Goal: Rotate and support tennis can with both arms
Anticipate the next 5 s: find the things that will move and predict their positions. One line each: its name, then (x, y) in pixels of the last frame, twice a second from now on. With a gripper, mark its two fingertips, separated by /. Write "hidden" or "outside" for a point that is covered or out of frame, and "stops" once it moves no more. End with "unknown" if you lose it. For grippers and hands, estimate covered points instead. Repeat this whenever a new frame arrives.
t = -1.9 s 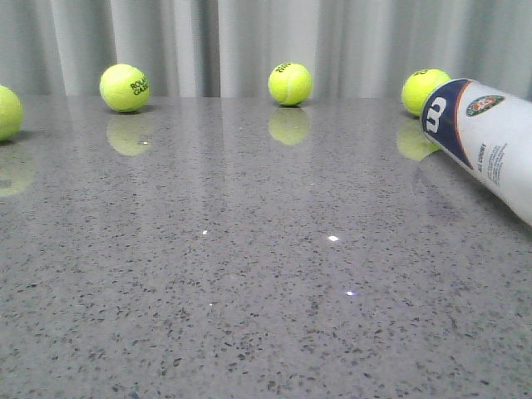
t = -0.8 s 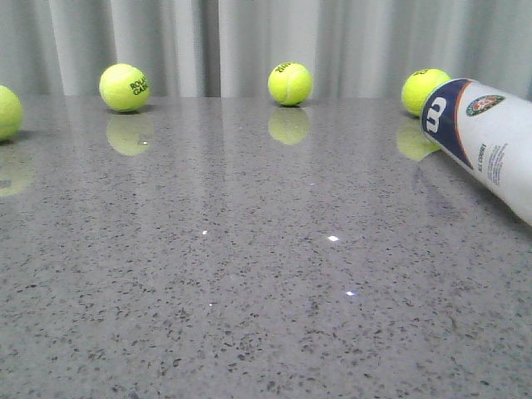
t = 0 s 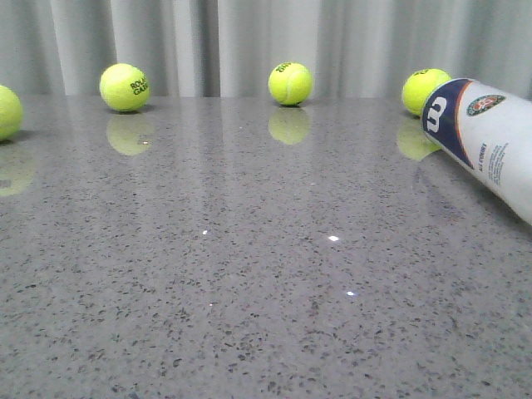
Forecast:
white and blue tennis can: (497, 145) (497, 145) (497, 145) (500, 146) (446, 99) (336, 91) (309, 112) (291, 132) stops
robot's right gripper: outside outside outside outside (461, 105)/(512, 119) (342, 111)/(369, 109) (322, 131)/(316, 110) (323, 165)/(315, 144) (324, 169)/(314, 142) (323, 116)/(315, 93) (342, 6)/(342, 6)

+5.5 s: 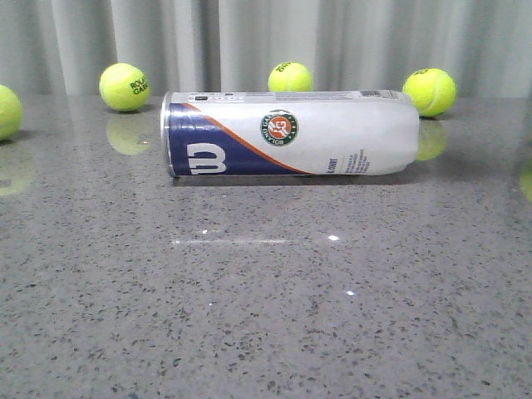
white and blue tennis can: (289, 133) (288, 131) (288, 131) (288, 131) (288, 131) (289, 132) (289, 131) (289, 131) (292, 126) (297, 117) (303, 108)
robot's left gripper: outside outside outside outside outside outside outside/(12, 14) (133, 102)/(164, 56) (190, 129)/(216, 86) (248, 123)/(264, 88) (266, 77)/(268, 73)

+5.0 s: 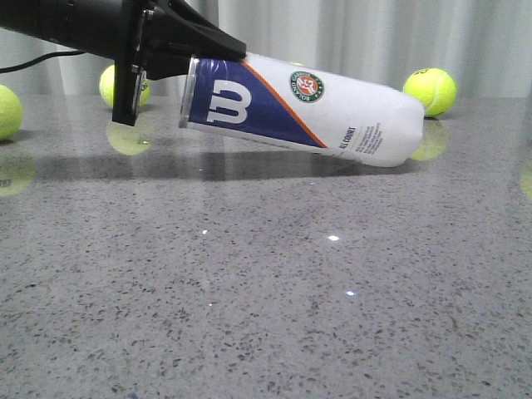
white and blue tennis can: (303, 108) (258, 60) (213, 13) (191, 10) (191, 38) (160, 52) (151, 52) (167, 51) stops
robot's left gripper: (266, 77)/(268, 73) outside outside outside outside outside outside outside outside outside outside

